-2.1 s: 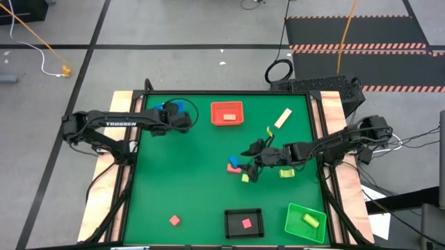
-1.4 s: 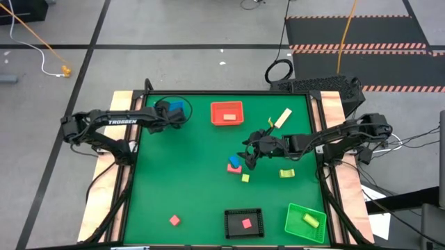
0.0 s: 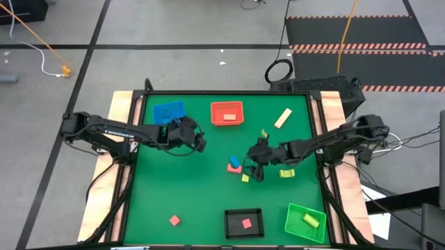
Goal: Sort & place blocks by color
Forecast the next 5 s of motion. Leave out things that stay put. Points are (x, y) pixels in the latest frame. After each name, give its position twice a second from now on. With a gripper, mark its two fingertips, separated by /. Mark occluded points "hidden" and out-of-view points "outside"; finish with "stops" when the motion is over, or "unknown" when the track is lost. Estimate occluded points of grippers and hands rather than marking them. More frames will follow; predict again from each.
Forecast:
red arch block: (234, 169) (234, 169) (234, 171) (235, 176) (241, 201) (247, 223) stops
robot's left gripper: (197, 127)/(205, 133) (198, 130)/(205, 136) (199, 133)/(206, 139) (197, 133)/(204, 140) (191, 136)/(198, 142) (191, 154)/(197, 161) (184, 184)/(189, 192) (172, 199)/(177, 206) (169, 210)/(174, 217) (172, 217)/(177, 223) (166, 217)/(170, 226)
robot's right gripper: (244, 166)/(247, 155) (235, 175)/(237, 163) (235, 172)/(236, 166) (235, 177)/(235, 172) (243, 204)/(241, 199) (252, 228)/(250, 224) (252, 237)/(249, 230) (248, 233)/(244, 225) (244, 227)/(240, 219) stops

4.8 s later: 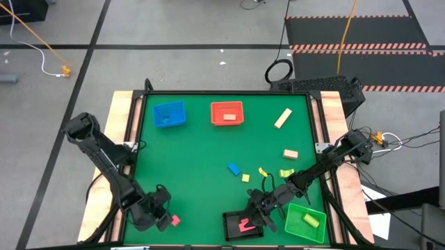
red cube: (175, 220) (175, 220) (176, 219) (188, 213) (207, 204) (215, 195) (221, 186) (222, 181) (224, 176) (233, 185) (243, 195)
robot's left gripper: (167, 214)/(172, 221) (171, 216)/(173, 230) (175, 213)/(177, 227) (185, 209)/(186, 215) (211, 205)/(211, 213) (218, 193)/(219, 200) (223, 183)/(223, 191) (223, 174)/(224, 181) (224, 173)/(225, 180) (223, 172)/(225, 189) (222, 172)/(225, 186)
robot's right gripper: (244, 227)/(240, 219) (244, 227)/(240, 219) (244, 227)/(240, 219) (244, 227)/(240, 219) (237, 215)/(235, 207) (231, 200)/(230, 196) (226, 187)/(226, 184) (223, 178)/(224, 177) (222, 177)/(223, 176) (226, 175)/(228, 173) (242, 197)/(242, 193)

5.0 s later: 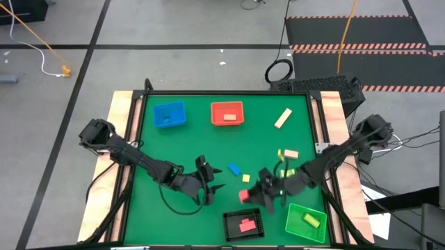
red cube: (244, 196) (244, 219) (245, 229) stops
blue block: (234, 169) (234, 169) (234, 169) (234, 169) (234, 169) (234, 169) (234, 169) (235, 168) (225, 160) (200, 140) (171, 118)
robot's left gripper: (222, 172)/(225, 184) (225, 164)/(228, 175) (226, 169)/(228, 179) (230, 167)/(228, 177) (234, 164)/(230, 174) (236, 161)/(232, 171) (237, 160)/(232, 175) (234, 165)/(232, 174) (233, 165)/(233, 170) (201, 137)/(203, 143) (169, 117)/(174, 119)
robot's right gripper: (243, 200)/(243, 196) (244, 232)/(242, 227) (244, 232)/(242, 223) stops

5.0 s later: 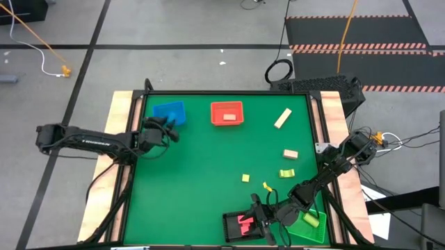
robot's left gripper: (170, 118)/(175, 120) (165, 112)/(169, 113) (166, 111)/(171, 112) (191, 131)/(192, 135) (192, 153)/(191, 158) (190, 153)/(190, 158) (190, 151)/(190, 156) stops
robot's right gripper: (244, 233)/(241, 222) (244, 233)/(241, 222) (244, 233)/(241, 222) (244, 233)/(241, 222) (244, 233)/(241, 222) (241, 232)/(237, 221) (229, 213)/(228, 202) (241, 168)/(245, 160) (283, 156)/(289, 148) (293, 158)/(295, 149) (289, 156)/(292, 148)

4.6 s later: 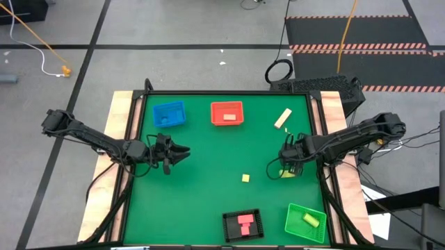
plain wooden block: hidden hidden hidden hidden (249, 140) (237, 146) (227, 155) (222, 160) (221, 160) (221, 159) (222, 146)
robot's left gripper: (190, 150)/(190, 154) (190, 150)/(190, 154) (190, 150)/(190, 154) (190, 150)/(190, 154) (191, 150)/(191, 155) (210, 158)/(211, 167) (221, 153)/(225, 168) (222, 153)/(225, 168) (223, 157)/(224, 164) (223, 157)/(224, 164) (223, 146)/(225, 152)
robot's right gripper: (294, 158)/(297, 149) (285, 157)/(289, 149) (285, 156)/(288, 153) (277, 150)/(280, 147) (244, 137)/(246, 133) (234, 147)/(235, 142) (224, 157)/(224, 152) (220, 167)/(219, 161) (219, 167)/(219, 161) (220, 172)/(218, 158) (238, 158)/(243, 145)

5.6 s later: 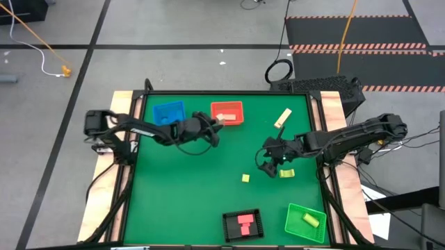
yellow arch block: (286, 173) hidden hidden hidden hidden (286, 172) (276, 172) (257, 170) (248, 164) (232, 168) (230, 169)
robot's left gripper: (219, 121)/(222, 125) (222, 117)/(225, 121) (217, 109)/(223, 114) (229, 125)/(232, 131) (231, 143)/(231, 151) (230, 152)/(230, 160) (228, 156)/(228, 164) (233, 163)/(233, 172) (238, 160)/(238, 169) (237, 168)/(237, 178) (237, 169)/(237, 176)
robot's right gripper: (258, 168)/(264, 156) (269, 174)/(274, 160) (270, 174)/(275, 161) (280, 181)/(283, 166) (282, 180)/(284, 166) (282, 176)/(285, 167) (277, 175)/(279, 171) (253, 169)/(253, 164) (246, 167)/(246, 161) (228, 170)/(229, 164) (227, 173)/(227, 166)

